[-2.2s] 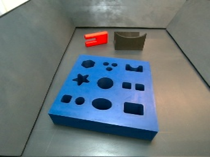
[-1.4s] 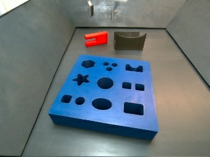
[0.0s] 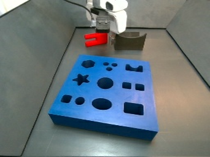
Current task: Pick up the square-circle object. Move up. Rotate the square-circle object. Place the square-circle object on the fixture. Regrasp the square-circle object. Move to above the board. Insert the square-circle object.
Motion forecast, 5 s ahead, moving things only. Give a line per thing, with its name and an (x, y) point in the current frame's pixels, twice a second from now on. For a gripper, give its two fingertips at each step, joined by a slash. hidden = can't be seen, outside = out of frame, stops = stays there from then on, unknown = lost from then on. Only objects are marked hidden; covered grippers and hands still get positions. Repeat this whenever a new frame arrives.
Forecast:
red two-pronged square-circle peg: (96, 39) (97, 40) (97, 41) (97, 38) (95, 30) (88, 18) (86, 17) (86, 16) (87, 15) (89, 14) (91, 13)
gripper: (111, 44)/(99, 38) (107, 42)/(102, 39) (108, 42)/(103, 39) (107, 43)/(102, 40) (107, 32)/(101, 29) (98, 19)/(92, 17) (97, 20)/(94, 17) (95, 20)/(95, 17) (94, 20)/(97, 17) (92, 20)/(98, 17) (91, 19)/(99, 18)

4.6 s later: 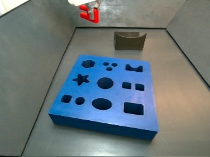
red two-pronged square-circle peg: (90, 14) (92, 13) (94, 13) (94, 15) (94, 27) (95, 32) stops
gripper: (92, 20)/(98, 17) (91, 19)/(99, 18) (91, 19)/(99, 18) (91, 22)/(99, 22) (91, 33)/(99, 33) (92, 38)/(99, 37) (92, 38)/(99, 38) (87, 37)/(104, 36) (86, 25)/(105, 24) (85, 15)/(104, 13) (85, 17)/(103, 14)

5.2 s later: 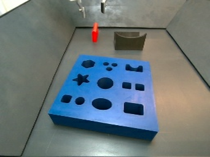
gripper: (86, 18)/(103, 13) (88, 19)/(100, 13) (91, 19)/(97, 12) (95, 19)/(94, 12) (99, 19)/(91, 13) (101, 18)/(88, 13) (103, 17)/(86, 14) (104, 15)/(85, 15) (104, 21)/(85, 21) (103, 32)/(86, 32) (103, 41)/(86, 40)

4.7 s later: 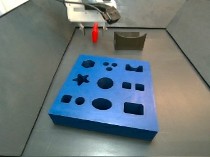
red two-pronged square-circle peg: (95, 32) (95, 32) (95, 23) (94, 13) (93, 4) (95, 1) (104, 1) (113, 1) (122, 1) (126, 4) (127, 10)
gripper: (103, 36)/(86, 36) (99, 41)/(91, 41) (99, 33)/(91, 33) (99, 23)/(91, 23) (99, 9)/(90, 10) (101, 2)/(91, 2) (110, 5)/(101, 5) (119, 6)/(109, 7) (128, 5)/(118, 6) (137, 4)/(126, 5) (139, 4)/(129, 5)

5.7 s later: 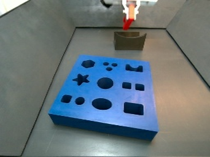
red two-pronged square-circle peg: (129, 17) (129, 25) (130, 29) (130, 30) stops
gripper: (136, 22)/(127, 22) (136, 32)/(127, 32) (140, 33)/(123, 32) (145, 21)/(124, 21) (148, 5)/(126, 4) (151, 1)/outside (150, 2)/outside (149, 1)/outside outside outside outside

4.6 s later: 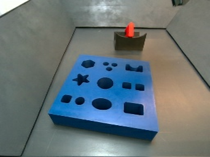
red two-pronged square-circle peg: (130, 32) (130, 32) (130, 32) (130, 32) (130, 32) (130, 30) (130, 19) (130, 5) (127, 0) hidden hidden
gripper: outside outside (140, 16)/(120, 15) (138, 30)/(119, 30) (138, 35)/(120, 35) (133, 35)/(125, 35) (135, 23)/(126, 23) (136, 5)/(126, 6) outside outside outside

